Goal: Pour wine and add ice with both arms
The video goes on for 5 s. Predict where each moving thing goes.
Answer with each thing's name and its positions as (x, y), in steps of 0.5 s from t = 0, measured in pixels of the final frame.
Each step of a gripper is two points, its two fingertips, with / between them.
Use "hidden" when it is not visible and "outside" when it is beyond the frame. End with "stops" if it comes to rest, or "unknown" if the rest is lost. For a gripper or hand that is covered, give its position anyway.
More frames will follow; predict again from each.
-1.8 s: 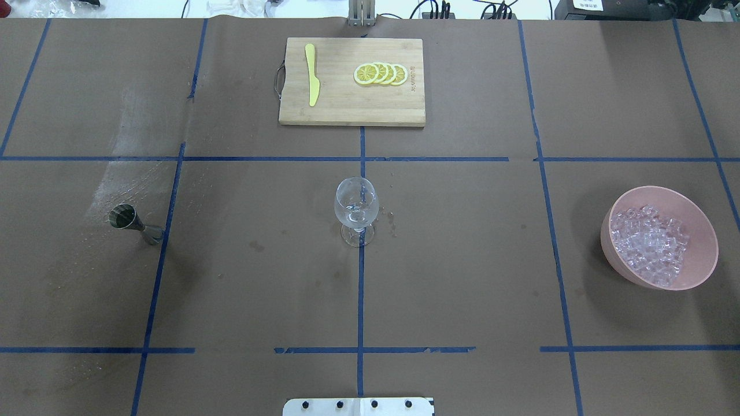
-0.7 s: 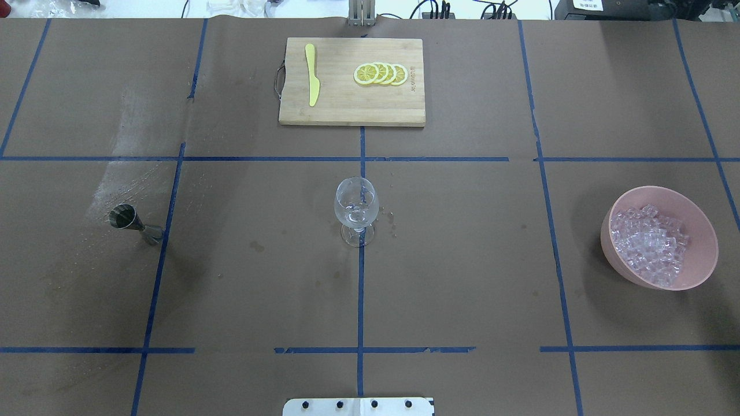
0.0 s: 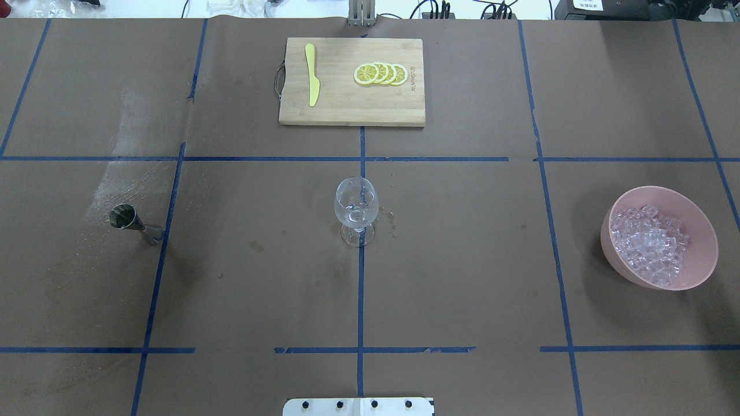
robot's left gripper: outside outside (0, 124)/(41, 143) (49, 164)/(94, 174) (74, 193)/(121, 198) (95, 206)/(142, 211) (115, 216)/(158, 222) (119, 219)/(157, 224) (127, 218)/(154, 221) (134, 219)/(160, 223) (136, 220)/(160, 223)

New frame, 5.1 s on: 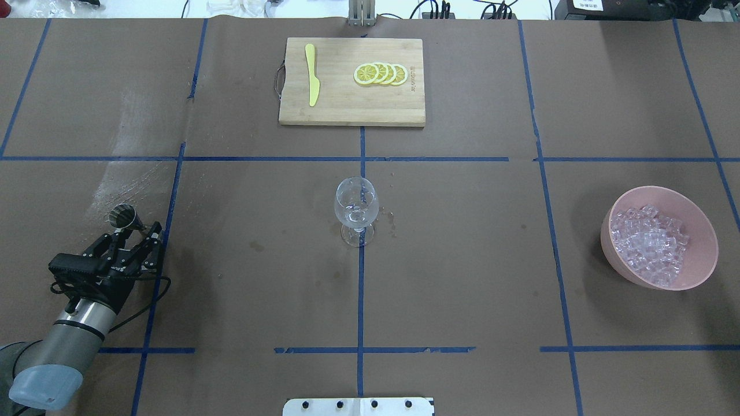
steel jigger: (135, 225) (135, 224) (136, 221) (142, 216) (171, 202) (200, 187) (223, 178) (235, 175) (267, 170) (291, 165) (298, 163)
robot's left gripper: (137, 220)/(159, 223) (140, 219)/(150, 220) (139, 216)/(148, 217) (151, 208)/(161, 212) (180, 188)/(190, 193) (210, 177)/(220, 183) (228, 172)/(238, 178) (232, 168)/(242, 175) (260, 162)/(270, 169) (286, 159)/(296, 166) (290, 152)/(298, 160)

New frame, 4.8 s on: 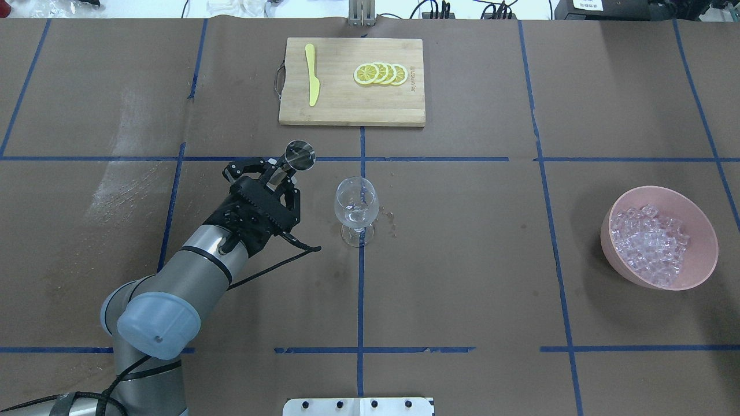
steel jigger: (296, 163) (302, 163) (314, 174) (315, 178) (313, 178) (312, 174) (310, 168) (310, 163) (313, 161) (313, 160) (293, 157)
robot's left gripper: (288, 155)/(297, 163) (300, 156)/(308, 165) (309, 165)/(316, 173) (311, 166)/(317, 175) (309, 162)/(313, 171) (310, 160)/(313, 169) (309, 152)/(310, 161) (309, 148)/(309, 156) (313, 146)/(314, 155) stops

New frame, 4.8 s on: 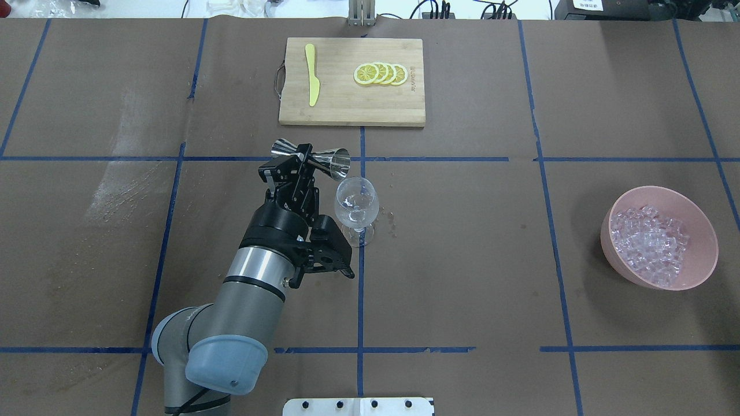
steel jigger: (312, 158) (261, 155) (209, 153) (147, 175) (122, 195) (128, 209) (132, 219) (133, 223) stops
robot's left gripper: (309, 143)/(315, 152) (289, 143)/(298, 151) (214, 147)/(224, 153) (143, 173)/(153, 177) (128, 190)/(137, 192) (137, 212)/(146, 214) (137, 214)/(146, 216) (141, 220)/(151, 222) (124, 216)/(157, 223) (100, 198)/(142, 204) (95, 185)/(137, 191)

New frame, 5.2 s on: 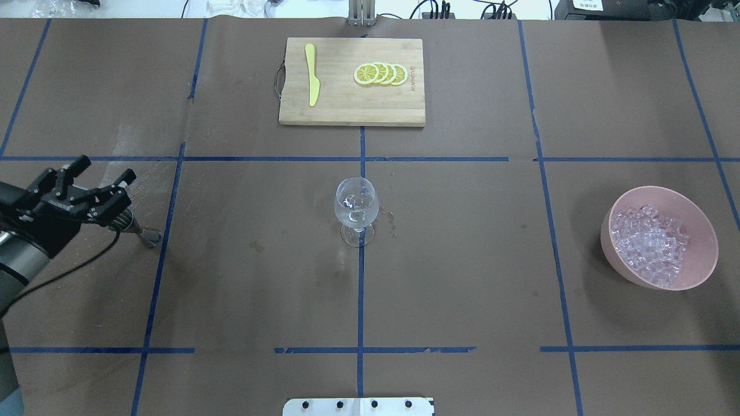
robot's left gripper: (92, 163)/(135, 175) (33, 85)/(80, 110) outside outside outside outside outside outside outside stops
robot's right gripper: outside outside outside outside outside outside (687, 197)/(728, 191) (650, 216)/(689, 211) (647, 228)/(679, 222) (640, 239)/(670, 233) (641, 242)/(659, 237)

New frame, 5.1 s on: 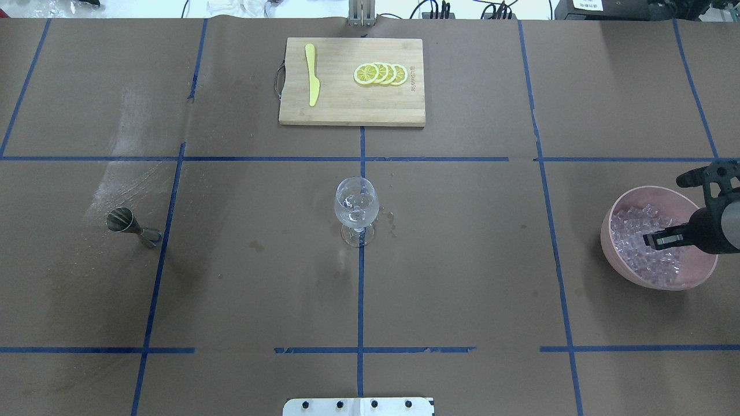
clear ice cube: (646, 242) (645, 229) (603, 194) (482, 175) hidden hidden hidden hidden (356, 208) stops
robot's right gripper: (643, 241)/(656, 238) (644, 230)/(654, 227) (599, 194)/(611, 191) (477, 172)/(490, 170) (375, 173)/(389, 174) (340, 178)/(354, 179) (345, 188)/(359, 189) (331, 195)/(373, 196) (370, 174)/(427, 171) (538, 132)/(591, 118) outside

